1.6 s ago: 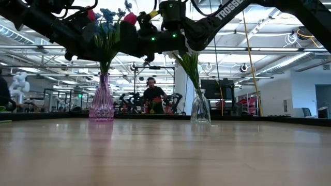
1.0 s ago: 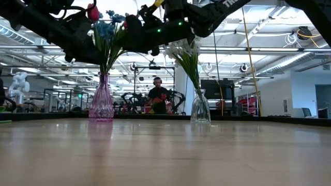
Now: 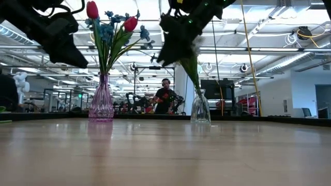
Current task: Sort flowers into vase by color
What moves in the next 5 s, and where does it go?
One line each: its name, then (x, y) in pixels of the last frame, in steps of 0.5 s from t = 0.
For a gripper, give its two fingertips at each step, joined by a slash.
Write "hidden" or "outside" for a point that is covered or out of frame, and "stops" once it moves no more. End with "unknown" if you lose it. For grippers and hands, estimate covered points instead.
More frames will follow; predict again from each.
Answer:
white tulip: (5, 121) (5, 121) (5, 121) (5, 121) (5, 121) (38, 103) (129, 54) (187, 30) (206, 29) (204, 22) (204, 21)
robot's left gripper: (86, 64)/(87, 61) (71, 77)/(68, 73) (39, 67)/(28, 61) outside outside outside (120, 67)/(120, 67) (195, 5)/(195, 5) outside outside outside
robot's right gripper: (156, 61)/(161, 65) (166, 70)/(171, 74) (184, 75)/(192, 80) (209, 72)/(216, 77) (250, 71)/(249, 72) (293, 73)/(281, 71) (263, 35)/(257, 49) (247, 2)/(242, 20) outside/(226, 6) outside/(210, 9) outside/(209, 3)

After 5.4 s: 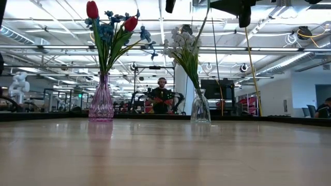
white tulip: (204, 21) (201, 26) (200, 28) (200, 28) (200, 27) (200, 25) (201, 23) (207, 22) (211, 25) (202, 37) (198, 53)
robot's left gripper: outside outside outside outside outside outside outside outside (131, 1)/outside stops
robot's right gripper: outside/(208, 3) (210, 6)/(212, 18) outside/(219, 5) outside/(202, 1) outside outside outside (200, 4)/(201, 4) (208, 14)/(208, 14) (196, 30)/(196, 30) (188, 47)/(188, 47)

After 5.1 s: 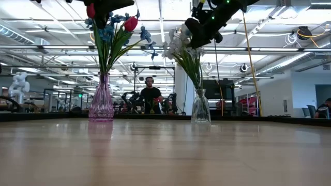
robot's left gripper: (131, 1)/outside (131, 2)/outside (131, 2)/outside (131, 2)/outside (124, 9)/outside (97, 11)/(93, 4) (83, 23)/(78, 15) (76, 26)/(68, 18) (77, 32)/(69, 24) (79, 36)/(71, 29) (79, 36)/(71, 29)
robot's right gripper: (188, 49)/(189, 49) (190, 52)/(192, 52) (197, 44)/(202, 46) (235, 29)/(240, 33) (237, 34)/(240, 42) (222, 38)/(224, 47) (221, 38)/(224, 48) (221, 38)/(224, 48) (222, 39)/(224, 48) (223, 42)/(225, 50) (226, 45)/(226, 52)

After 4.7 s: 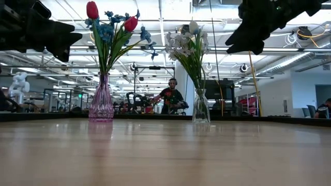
robot's left gripper: (79, 36)/(71, 29) (79, 36)/(71, 29) (79, 36)/(71, 29) (79, 36)/(72, 29) (79, 36)/(72, 29) (79, 36)/(72, 29) (79, 36)/(72, 29) (79, 36)/(72, 30) (85, 46)/(80, 41) stops
robot's right gripper: (225, 44)/(226, 52) (227, 43)/(227, 50) (241, 47)/(237, 53) (263, 48)/(257, 55) (266, 44)/(260, 52) (264, 44)/(256, 52) stops

